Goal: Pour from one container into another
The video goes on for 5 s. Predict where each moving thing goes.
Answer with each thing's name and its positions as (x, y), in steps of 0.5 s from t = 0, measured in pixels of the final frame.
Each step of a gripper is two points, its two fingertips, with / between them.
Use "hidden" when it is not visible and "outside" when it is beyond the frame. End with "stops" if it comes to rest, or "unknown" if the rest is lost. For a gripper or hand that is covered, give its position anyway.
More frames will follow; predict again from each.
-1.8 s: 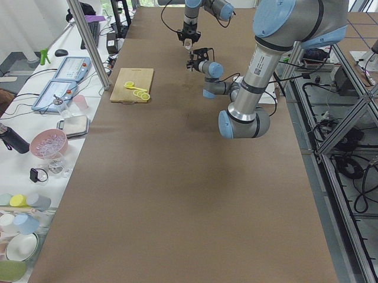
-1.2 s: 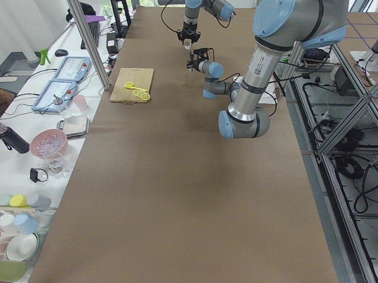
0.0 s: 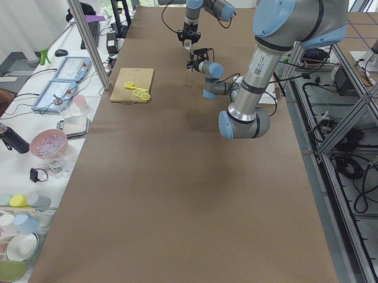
small clear glass cup: (188, 45) (188, 43) (191, 38) (188, 33) (183, 29) (176, 26) (169, 22) (167, 26) (168, 31) (170, 37) (173, 41)
steel jigger: (191, 62) (191, 62) (191, 62) (187, 63) (182, 65) (175, 68) (168, 71) (163, 75) (159, 80) (158, 87) (156, 93)
robot's left gripper: (188, 63)/(191, 62) (189, 63)/(191, 62) (188, 63)/(191, 62) (185, 64)/(188, 64) (178, 66)/(181, 66) (170, 69)/(172, 69) (164, 72)/(167, 72) (160, 75)/(162, 74) (154, 77)/(157, 77) (154, 90)/(157, 89) (152, 94)/(154, 93)
robot's right gripper: (191, 48)/(184, 47) (191, 46)/(184, 45) (194, 42)/(187, 41) (192, 37)/(185, 35) (187, 33)/(180, 32) (180, 28)/(173, 27) (173, 27)/(166, 26) (170, 31)/(164, 31) (171, 35)/(165, 35) (173, 40)/(167, 40) (174, 47)/(169, 46)

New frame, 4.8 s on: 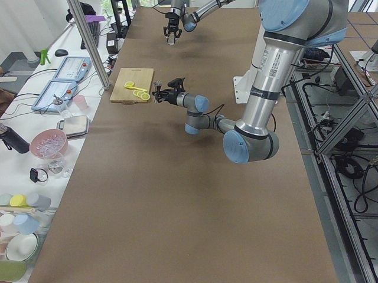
small clear glass cup: (171, 40) (175, 44) (178, 48) (179, 49) stops
steel jigger: (157, 92) (154, 94) (152, 96) (152, 97) (153, 99) (154, 99) (154, 100) (154, 102) stops
robot's left gripper: (153, 93)/(155, 92) (150, 95)/(152, 93) (148, 99)/(151, 97) (149, 102)/(151, 101) (149, 102)/(151, 100) (150, 101)/(152, 99) (150, 101)/(152, 99) (152, 103)/(153, 102) stops
robot's right gripper: (174, 45)/(168, 44) (176, 51)/(170, 50) (181, 53)/(175, 52) (183, 54)/(177, 53) (184, 55)/(178, 54) (184, 55)/(177, 54) (186, 54)/(175, 53) (186, 53)/(175, 52) (185, 51)/(174, 50) (183, 44)/(172, 44) (180, 35)/(169, 35)

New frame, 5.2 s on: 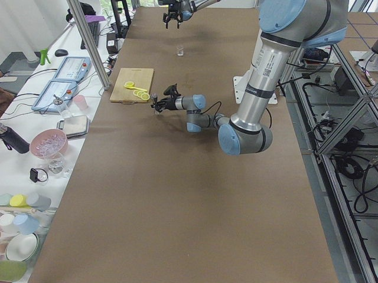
robot's left gripper: (152, 106)/(153, 105) (153, 106)/(155, 105) (154, 106)/(156, 105) (155, 107)/(157, 105) (155, 106)/(157, 104) (155, 106)/(158, 103) (155, 106)/(159, 102) (155, 106)/(163, 99) (157, 104)/(165, 95) (162, 98)/(170, 90) (162, 108)/(169, 100)
robot's right gripper: (178, 31)/(168, 31) (173, 29)/(164, 29) (169, 30)/(162, 28) (170, 28)/(165, 25) (177, 24)/(173, 20) (185, 17)/(184, 12) (191, 12)/(191, 7) (194, 9)/(193, 4) stops

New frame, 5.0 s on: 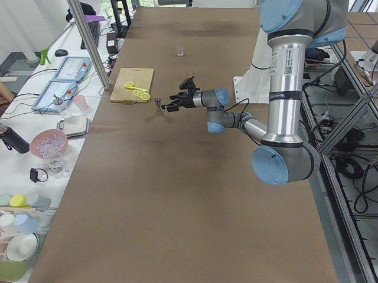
robot's left gripper: (162, 107)/(170, 99) (162, 127)/(170, 119) (167, 148)/(176, 136) (173, 162)/(179, 146) (173, 173)/(177, 155) (175, 192)/(180, 173) (175, 210)/(181, 189) (174, 215)/(180, 193) stops

